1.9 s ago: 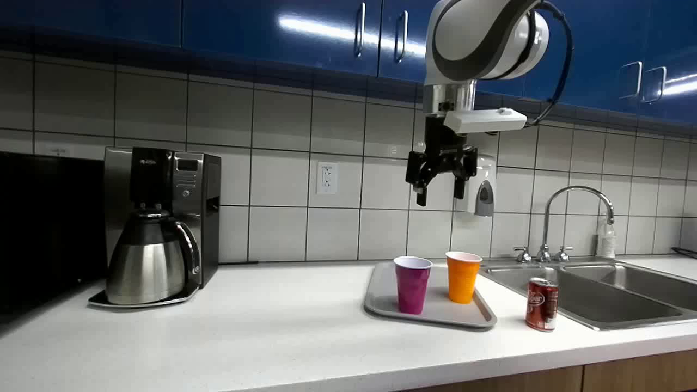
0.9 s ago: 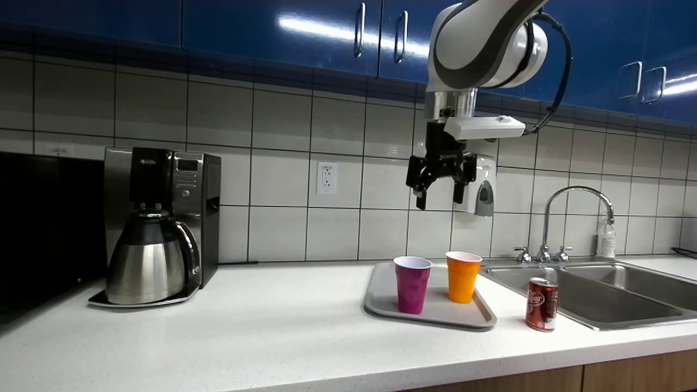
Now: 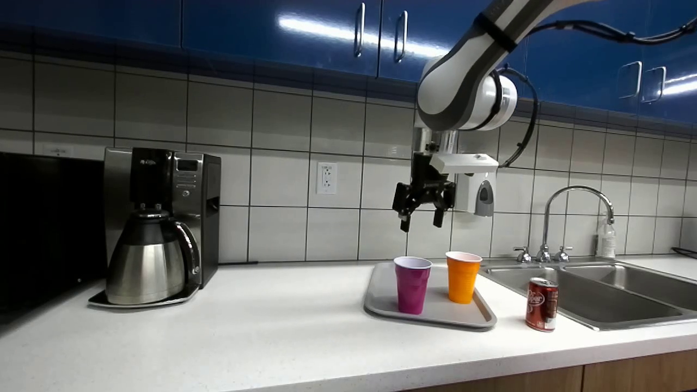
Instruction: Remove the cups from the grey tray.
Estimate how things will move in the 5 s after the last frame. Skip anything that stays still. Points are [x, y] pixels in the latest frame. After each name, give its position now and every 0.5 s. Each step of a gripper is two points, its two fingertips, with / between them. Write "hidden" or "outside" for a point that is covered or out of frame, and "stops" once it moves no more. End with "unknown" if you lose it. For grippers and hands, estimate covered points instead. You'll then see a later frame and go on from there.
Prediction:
purple plastic cup: [412, 285] [412, 285] [412, 285] [412, 285] [412, 285] [412, 285] [413, 286] [410, 285] [398, 277] [380, 272] [366, 278]
gripper: [435, 225]/[406, 231] [420, 234]/[393, 239] [413, 248]/[386, 253] [413, 260]/[386, 265] [413, 265]/[386, 271] [411, 272]/[389, 277] [404, 278]/[398, 279] [399, 274]/[398, 275] [388, 265]/[387, 266] [369, 260]/[367, 261] [346, 260]/[345, 261]

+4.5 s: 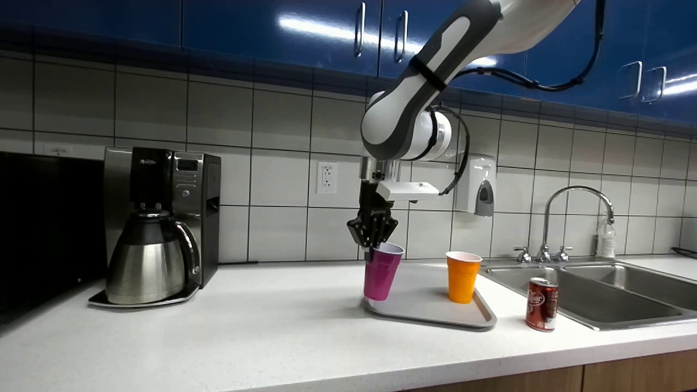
purple plastic cup: [381, 271] [367, 278] [352, 285] [338, 291] [335, 297] stops
gripper: [370, 261]/[369, 261] [347, 260]/[346, 260] [333, 271]/[332, 271] [325, 279]/[324, 280] [324, 282]/[322, 282] [329, 275]/[309, 282] [332, 261]/[299, 270] [341, 247]/[308, 253] [363, 234]/[332, 239] [388, 225]/[359, 230] [413, 223]/[384, 227]

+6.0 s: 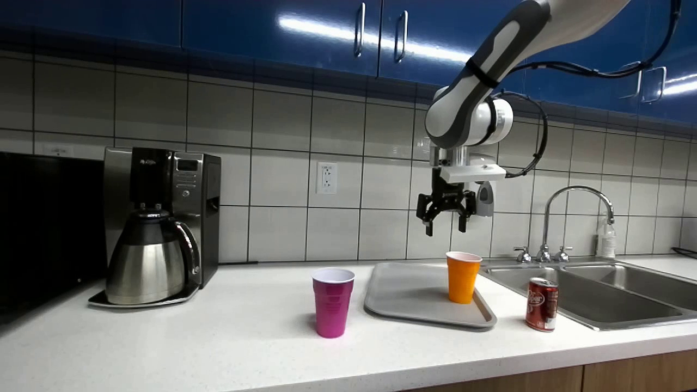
orange plastic cup: [462, 277] [462, 277] [462, 277] [462, 277] [462, 277] [461, 275] [460, 269] [458, 264] [470, 259] [486, 255] [505, 255]
gripper: [460, 231]/[431, 235] [471, 237]/[442, 241] [469, 249]/[440, 253] [465, 258]/[437, 263] [460, 266]/[438, 270] [451, 269]/[445, 270] [448, 267]/[447, 268] [446, 256]/[445, 256] [453, 247]/[452, 247] [472, 244]/[471, 244] [493, 246]/[492, 247]

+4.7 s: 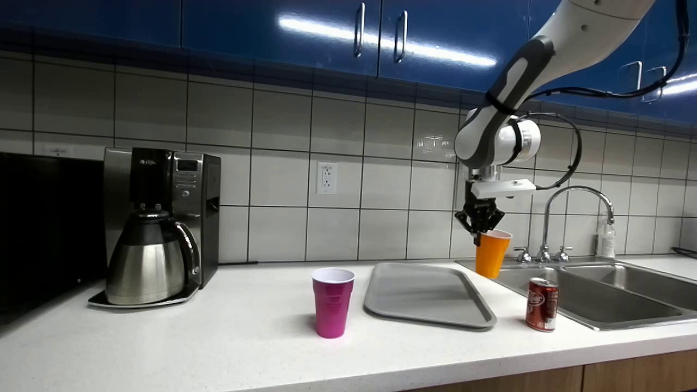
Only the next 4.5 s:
orange plastic cup: [491, 254] [510, 256] [520, 265] [525, 276] [525, 281] stops
gripper: [479, 245]/[478, 245] [498, 247]/[497, 248] [507, 257]/[506, 257] [511, 268]/[510, 268] [515, 270]/[506, 272] [522, 262]/[496, 268] [516, 248]/[487, 255] [497, 240]/[468, 246] [479, 235]/[449, 240] [472, 232]/[442, 238]

